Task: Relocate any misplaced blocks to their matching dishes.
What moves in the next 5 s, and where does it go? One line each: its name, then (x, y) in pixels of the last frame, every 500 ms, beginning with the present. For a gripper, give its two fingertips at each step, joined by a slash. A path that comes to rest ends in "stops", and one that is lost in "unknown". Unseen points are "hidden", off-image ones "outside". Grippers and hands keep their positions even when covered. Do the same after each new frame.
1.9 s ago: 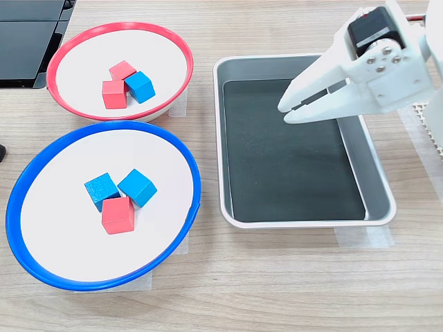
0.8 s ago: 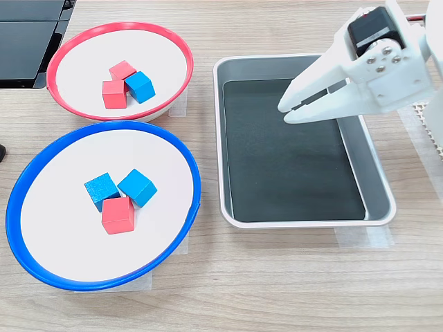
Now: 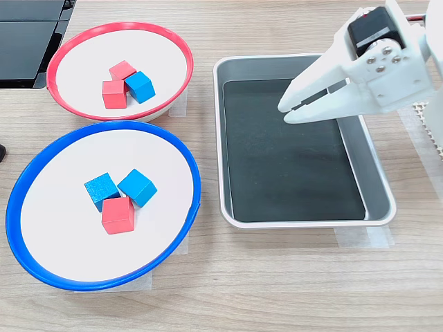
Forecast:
blue cube: (140, 87) (140, 87) (140, 87) (140, 87) (140, 87) (140, 87) (142, 85) (145, 83) (139, 72) (121, 119) (111, 147)
gripper: (297, 96)/(297, 96) (297, 99)/(297, 99) (319, 77)/(319, 77) (242, 27)/(242, 27) (168, 41)/(159, 44) (153, 70)/(140, 76) (154, 80)/(142, 87) (152, 79)/(146, 83) (153, 77)/(152, 78) (115, 101)/(114, 101) (120, 144)/(120, 144)

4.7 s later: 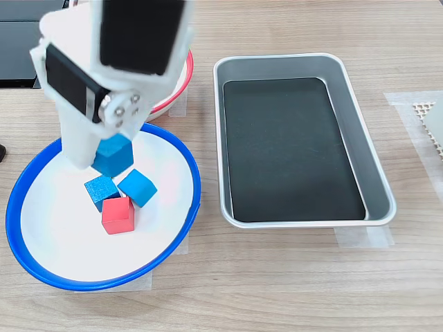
blue cube: (112, 155) (111, 141) (97, 180) (86, 211) (86, 211) (86, 211) (86, 211) (89, 205) hidden hidden (85, 204)
red cube: (118, 215) (118, 215) (117, 219) (117, 221) (117, 221) (117, 221) (117, 221) (117, 221) (115, 223) (117, 224) (106, 177)
speckled blue cube: (102, 192) (102, 192) (110, 192) (116, 192) (116, 192) hidden hidden hidden hidden hidden hidden
blue cube: (137, 187) (137, 187) (142, 196) (147, 202) (147, 202) hidden (141, 201) (132, 193) hidden hidden hidden
gripper: (118, 147)/(117, 147) (118, 134)/(117, 135) (123, 133)/(110, 142) (128, 149)/(113, 157) (149, 188)/(122, 195) (150, 223)/(122, 232) (147, 215)/(119, 223) (138, 207)/(112, 214) (135, 210)/(113, 216) (133, 216)/(125, 219) (119, 196)/(118, 196)

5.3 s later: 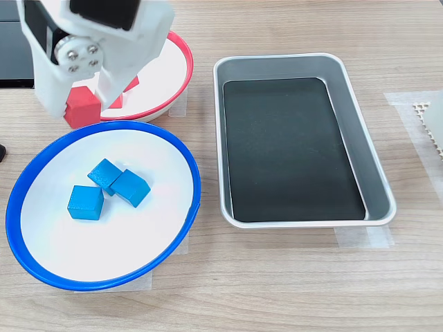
red cube: (82, 108) (136, 62) (143, 79) (142, 89) (138, 92) stops
gripper: (99, 105)/(99, 105) (145, 63)/(144, 63) (151, 77)/(151, 77) (150, 85)/(147, 88) (124, 63)/(113, 73) (183, 41)/(182, 42) (241, 57)/(241, 57) (292, 59)/(292, 59) (305, 100)/(305, 100) (303, 104)/(303, 104) (303, 104)/(303, 104)

